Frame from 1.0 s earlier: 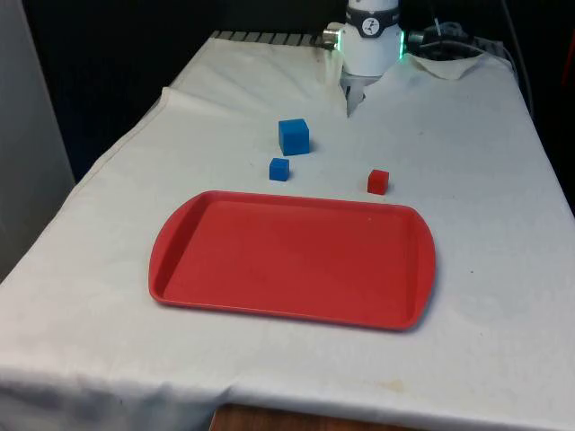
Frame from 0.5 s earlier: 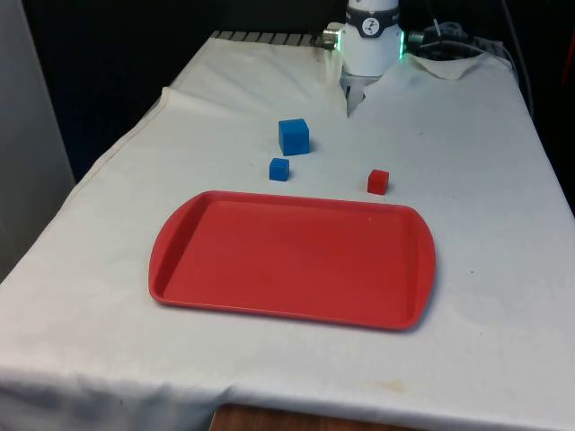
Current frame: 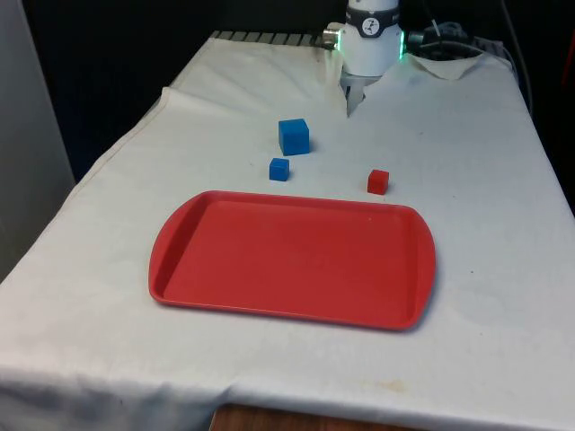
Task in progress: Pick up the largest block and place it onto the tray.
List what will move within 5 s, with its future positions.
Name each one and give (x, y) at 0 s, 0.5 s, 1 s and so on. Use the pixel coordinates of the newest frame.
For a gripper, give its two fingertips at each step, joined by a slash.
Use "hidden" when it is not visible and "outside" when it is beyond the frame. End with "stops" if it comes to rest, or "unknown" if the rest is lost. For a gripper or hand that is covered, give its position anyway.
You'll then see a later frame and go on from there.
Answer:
black two-finger gripper: outside outside outside (273, 41)/(329, 42) (271, 69)/(325, 70) (268, 93)/(320, 95) (264, 114)/(314, 117) (264, 126)/(313, 131) (269, 131)/(318, 136) (276, 137)/(314, 140) (280, 140)/(312, 143)

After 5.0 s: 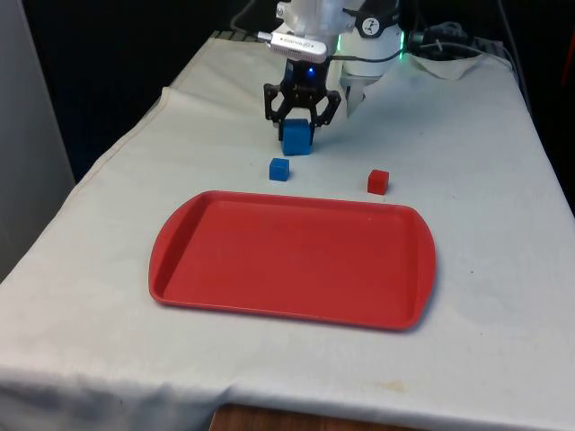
large blue cube: (296, 136) (302, 121) (304, 102) (302, 88) (300, 74) (302, 78) (305, 97) (304, 140) (297, 194) (296, 222) (297, 240)
black two-finger gripper: (280, 140)/(312, 143) (285, 125)/(317, 127) (287, 108)/(320, 109) (284, 93)/(319, 95) (282, 78)/(319, 82) (282, 83)/(322, 87) (284, 102)/(326, 106) (282, 144)/(324, 148) (276, 198)/(318, 203) (275, 227)/(316, 230) (275, 243)/(318, 246)

